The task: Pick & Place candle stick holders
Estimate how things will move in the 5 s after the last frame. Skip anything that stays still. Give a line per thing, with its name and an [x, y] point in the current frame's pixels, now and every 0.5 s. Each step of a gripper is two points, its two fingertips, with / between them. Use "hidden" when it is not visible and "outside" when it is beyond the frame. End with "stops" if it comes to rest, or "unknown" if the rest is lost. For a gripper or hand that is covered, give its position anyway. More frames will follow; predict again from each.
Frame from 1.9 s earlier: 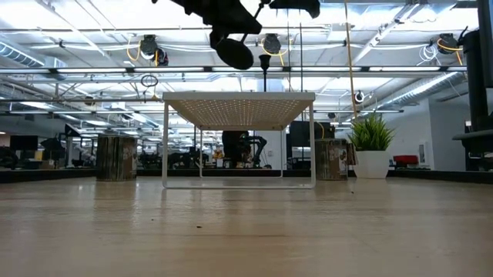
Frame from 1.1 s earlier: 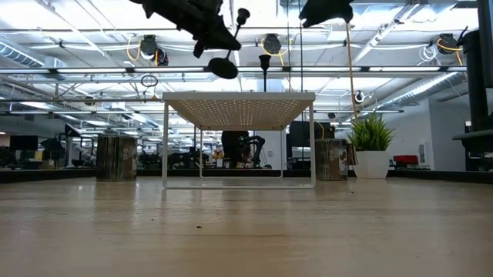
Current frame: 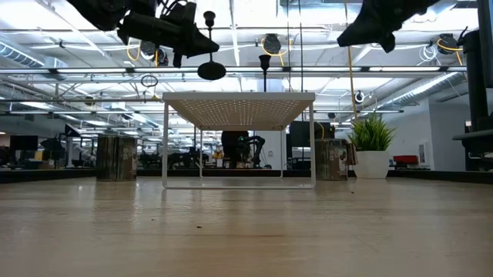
black candlestick holder: [211, 51] [214, 55] [219, 62] [224, 71] [227, 78] [226, 82] [226, 82] stops
robot's left gripper: [219, 47]/[219, 47] [224, 51]/[224, 51] [224, 52]/[224, 52] [232, 66]/[232, 66] [236, 83]/[236, 83] [233, 88]/[233, 88] [233, 89]/[233, 89] [233, 89]/[234, 89] [236, 94]/[236, 94] [235, 97]/[236, 96] [235, 98]/[235, 98]

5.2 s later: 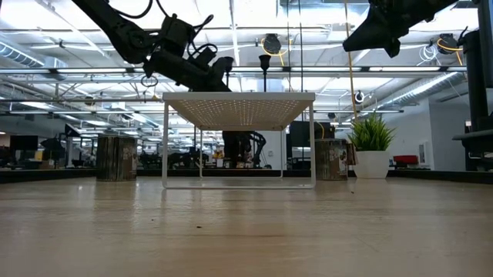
robot's left gripper: [235, 99]/[235, 99] [232, 105]/[234, 104] [230, 103]/[234, 100] [229, 103]/[236, 99] [225, 105]/[233, 101] [209, 94]/[218, 91] [193, 73]/[201, 70] [179, 67]/[187, 62] [167, 75]/[175, 70] [154, 74]/[161, 66] [151, 60]/[158, 49]

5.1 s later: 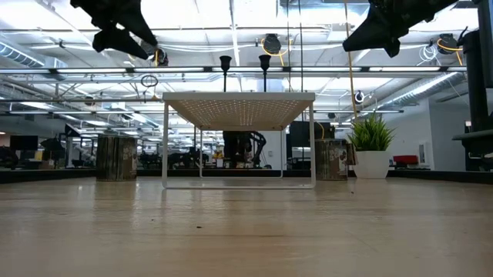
robot's left gripper: [150, 59]/[158, 46] [159, 43]/[164, 24] [137, 5]/outside outside outside outside outside outside outside outside outside

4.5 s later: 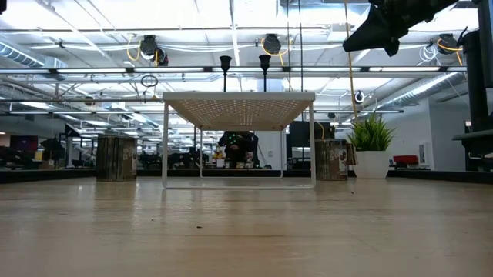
black candlestick holder: hidden hidden hidden hidden hidden hidden hidden hidden [65, 112] [183, 55] [248, 37]

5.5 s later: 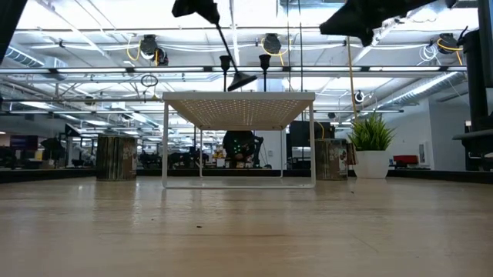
black candlestick holder: [229, 52] [235, 60] [240, 61] [241, 54] [241, 53] [248, 50] [248, 50] [242, 53] [236, 55] [240, 54] [246, 52]
robot's left gripper: [215, 22]/[215, 22] [220, 31]/[220, 30] [224, 37]/[224, 36] [225, 24]/[225, 24] [227, 23]/[227, 23] [231, 20]/[231, 20] [231, 18]/[231, 18] [228, 21]/[228, 21] [224, 23]/[224, 23] [226, 23]/[226, 23] [230, 20]/[230, 20]
robot's right gripper: [321, 29]/[322, 31] [294, 35]/[295, 38] [264, 34]/[267, 39] [245, 42]/[252, 48] [239, 39]/[245, 45] [239, 39]/[245, 45] [237, 39]/[241, 42] [238, 39]/[239, 40] [238, 37]/[239, 38] [235, 41]/[241, 48] [235, 37]/[238, 40]

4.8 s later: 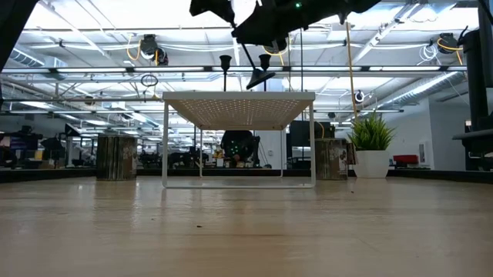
black candlestick holder: [246, 52] [246, 52] [246, 52] [247, 52] [249, 53] [249, 55] [247, 52] [244, 42] [251, 56] [245, 66] [244, 75]
robot's left gripper: [230, 20]/[230, 20] [231, 20]/[231, 20] [231, 20]/[232, 19] [230, 23]/[231, 20] [226, 26]/[229, 21] [217, 23]/[222, 15] [197, 14]/[202, 6] [168, 18]/[172, 10] [170, 34]/[173, 24] [158, 44]/[160, 32] [148, 51]/[150, 39]
robot's right gripper: [234, 36]/[239, 41] [236, 38]/[237, 39] [237, 38]/[237, 39] [237, 39]/[237, 39] [237, 40]/[237, 40] [239, 42]/[239, 43] [239, 40]/[239, 41] [237, 26]/[237, 26] [252, 38]/[252, 38] [243, 55]/[244, 56] [242, 69]/[242, 69]

